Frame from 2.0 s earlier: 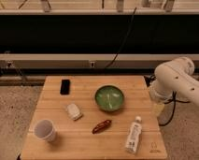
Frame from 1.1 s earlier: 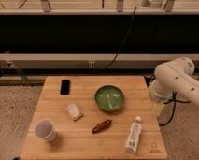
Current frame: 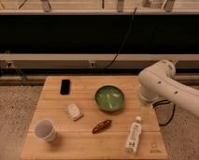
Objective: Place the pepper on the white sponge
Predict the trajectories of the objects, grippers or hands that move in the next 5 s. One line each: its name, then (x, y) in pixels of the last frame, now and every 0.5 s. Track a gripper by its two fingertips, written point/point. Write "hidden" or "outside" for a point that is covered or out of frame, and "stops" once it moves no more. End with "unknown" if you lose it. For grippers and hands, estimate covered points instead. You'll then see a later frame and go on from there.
robot's right gripper: (144, 118)/(138, 95) (137, 120)/(129, 98) (130, 123)/(119, 102) (126, 125)/(113, 105) (121, 129)/(107, 110) (118, 135)/(104, 117) (116, 138)/(101, 121) (115, 139)/(100, 123) (114, 140)/(99, 123) (114, 141)/(98, 124) (113, 141)/(98, 125)

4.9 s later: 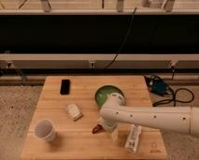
robot's right gripper: (113, 141)/(98, 124) (113, 141)/(97, 125) (113, 142)/(97, 125) (113, 142)/(97, 126) (113, 143)/(97, 126) (113, 143)/(97, 127) (113, 143)/(96, 127) (112, 144)/(96, 127) (112, 144)/(96, 128) stops

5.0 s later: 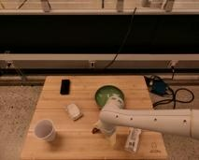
dark red pepper: (102, 126) (102, 126) (102, 126) (102, 126) (102, 126) (103, 127) (106, 129) (106, 125) (104, 120) (101, 116) (98, 113)
robot's right gripper: (111, 145)/(95, 128) (111, 145)/(95, 129) (111, 145)/(95, 129) (111, 145)/(95, 129) (111, 146)/(95, 129) (110, 144)/(95, 131) (105, 139)/(100, 135) (102, 132)/(101, 131) (100, 126)/(99, 125) (97, 123)/(96, 122) (94, 119)/(92, 118)

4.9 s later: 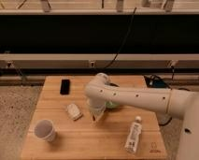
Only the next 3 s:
dark red pepper: (99, 113) (96, 112) (93, 110) (90, 109) (86, 108) (83, 108) (82, 107)
robot's right gripper: (95, 120)/(94, 119) (91, 117)/(90, 116) (88, 116)/(86, 115) (85, 115)/(84, 114) (81, 114)/(80, 113) (78, 113)/(77, 113) (77, 112)/(76, 112)

